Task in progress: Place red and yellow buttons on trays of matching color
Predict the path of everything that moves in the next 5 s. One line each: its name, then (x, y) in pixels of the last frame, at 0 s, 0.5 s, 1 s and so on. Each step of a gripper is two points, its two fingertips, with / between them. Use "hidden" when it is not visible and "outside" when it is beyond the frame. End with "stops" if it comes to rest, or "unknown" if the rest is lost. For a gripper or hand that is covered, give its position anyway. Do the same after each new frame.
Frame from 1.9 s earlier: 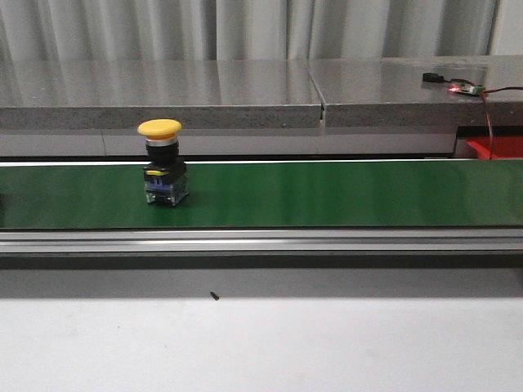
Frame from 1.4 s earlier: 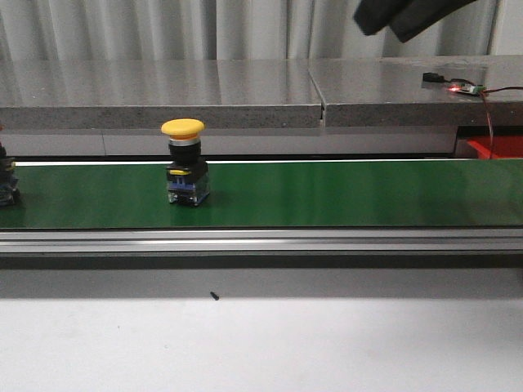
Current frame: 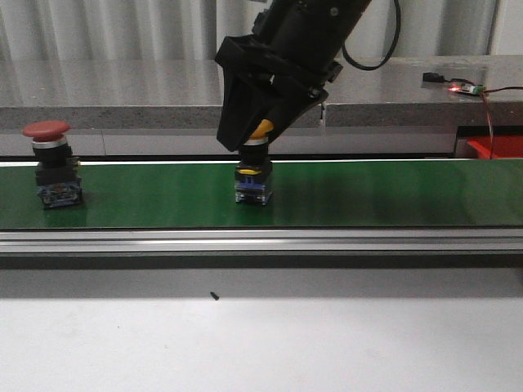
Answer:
yellow push button: (253, 162) (257, 154) (356, 91) (521, 128) hidden hidden hidden hidden hidden hidden hidden
red push button: (54, 164) (78, 164) (98, 164) (119, 164) (140, 164) (161, 163) (182, 163) (204, 163) (224, 163) (244, 163) (266, 163)
robot's right gripper: (231, 142)/(265, 138) (235, 137)/(259, 133) (334, 65)/(359, 67) outside outside outside outside outside outside outside outside

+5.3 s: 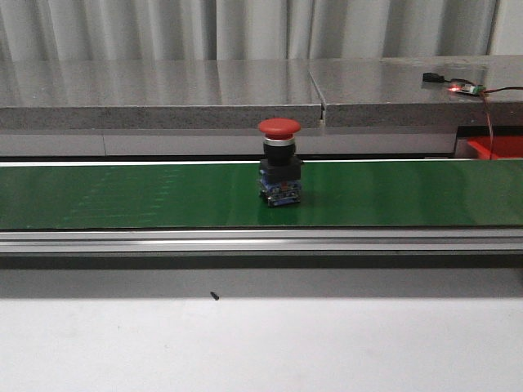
red push button: (280, 163) (299, 163) (318, 162) (335, 149) (352, 130) (490, 80) hidden hidden hidden hidden hidden
robot's right gripper: outside (430, 70)/(486, 79) (347, 122)/(393, 123) (308, 147)/(349, 147) (317, 134)/(341, 134) (473, 40)/(499, 43) outside outside outside outside outside

